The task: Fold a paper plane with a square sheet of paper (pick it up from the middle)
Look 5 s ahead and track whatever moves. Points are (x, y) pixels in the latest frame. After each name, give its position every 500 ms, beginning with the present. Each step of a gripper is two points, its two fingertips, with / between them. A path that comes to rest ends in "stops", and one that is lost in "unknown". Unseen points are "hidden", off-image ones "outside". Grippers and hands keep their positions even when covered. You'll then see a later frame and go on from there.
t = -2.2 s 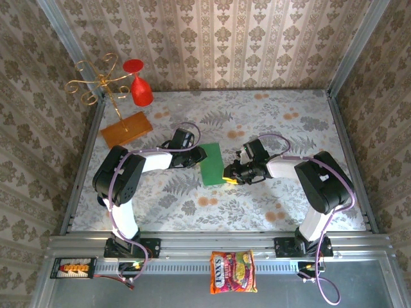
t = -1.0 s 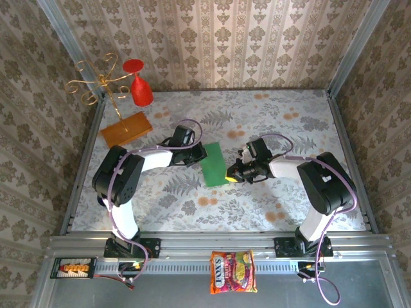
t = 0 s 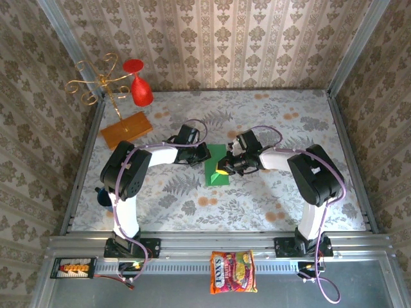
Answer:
robot's right gripper: (217, 170)/(217, 170) (219, 171)/(219, 171) (218, 170)/(218, 170) (212, 165)/(212, 165) stops

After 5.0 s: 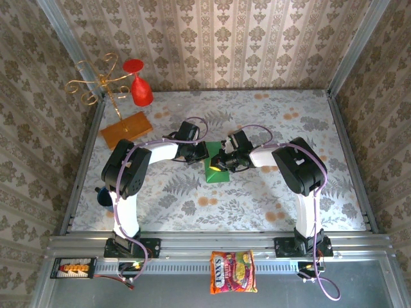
robot's left gripper: (207, 157)/(207, 157) (205, 156)/(206, 156) (191, 154)/(193, 153) (201, 157)/(201, 157) (207, 164)/(207, 164) stops
robot's right gripper: (211, 166)/(211, 166) (211, 166)/(211, 166) (207, 163)/(212, 166) (212, 166)/(212, 166) (212, 166)/(212, 166) (212, 166)/(212, 166) (216, 163)/(216, 163) (219, 165)/(219, 165) (227, 164)/(227, 164) (219, 163)/(219, 163) (217, 162)/(217, 162)

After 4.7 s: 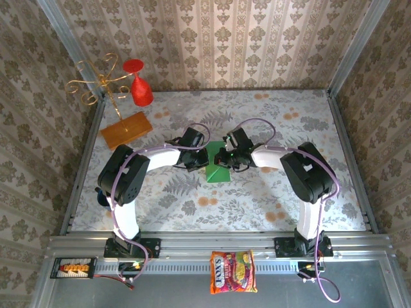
robot's left gripper: (206, 165)/(206, 165) (206, 165)/(206, 165) (206, 165)/(206, 165) (206, 165)/(206, 165) (206, 165)/(206, 165) (206, 164)/(207, 164) (213, 178)/(213, 177) (214, 174)/(215, 174) (214, 175)/(215, 175) stops
robot's right gripper: (216, 161)/(216, 161) (218, 162)/(218, 162) (234, 156)/(234, 156) (220, 161)/(220, 161) (218, 167)/(218, 167) stops

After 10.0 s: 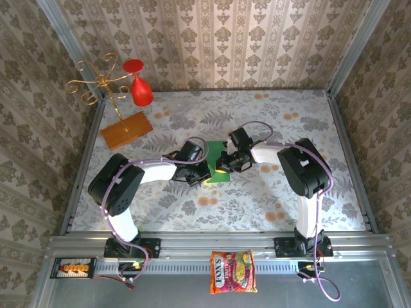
green folded paper: (217, 162) (217, 162) (216, 164) (216, 163) (216, 162) (216, 162) (216, 155) (212, 132) (209, 132) (208, 132) (199, 132)
robot's left gripper: (210, 178)/(210, 178) (210, 178)/(210, 178) (210, 168)/(212, 167) (210, 169)/(212, 167) (208, 170)/(211, 169) (205, 170)/(207, 168) (188, 164)/(194, 160) (190, 150)/(201, 140) (202, 143)/(209, 136) (203, 139)/(206, 136) (197, 138)/(197, 138)
robot's right gripper: (218, 169)/(218, 169) (231, 153)/(231, 153) (230, 157)/(233, 158) (222, 164)/(227, 166) (219, 164)/(223, 167) (216, 165)/(218, 166) (216, 157)/(216, 157) (213, 134)/(213, 134) (210, 132)/(210, 132) (210, 131)/(211, 133) (220, 130)/(224, 136)

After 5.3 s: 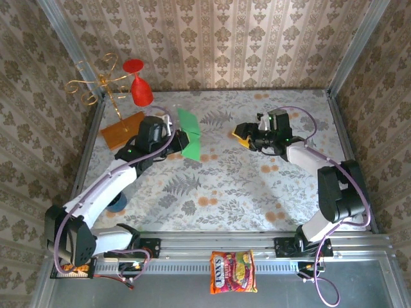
green folded paper: (189, 133) (189, 141) (198, 151) (205, 158) (205, 159) stops
robot's left gripper: (187, 138)/(188, 138) (181, 147)/(182, 147) (200, 154)/(201, 154) (206, 157)/(218, 159) (171, 162)/(187, 156) (166, 161)/(183, 153) (168, 162)/(185, 154) (175, 166)/(190, 157) (186, 174)/(201, 164) (192, 176)/(204, 169) (197, 173)/(204, 168)
robot's right gripper: (233, 132)/(239, 139) (242, 137)/(250, 143) (256, 134)/(263, 142) (261, 137)/(268, 145) (217, 165)/(220, 166) (206, 174)/(208, 174) (208, 179)/(210, 179) (212, 175)/(215, 175) (215, 165)/(220, 166) (217, 167)/(221, 168) (217, 167)/(221, 168)

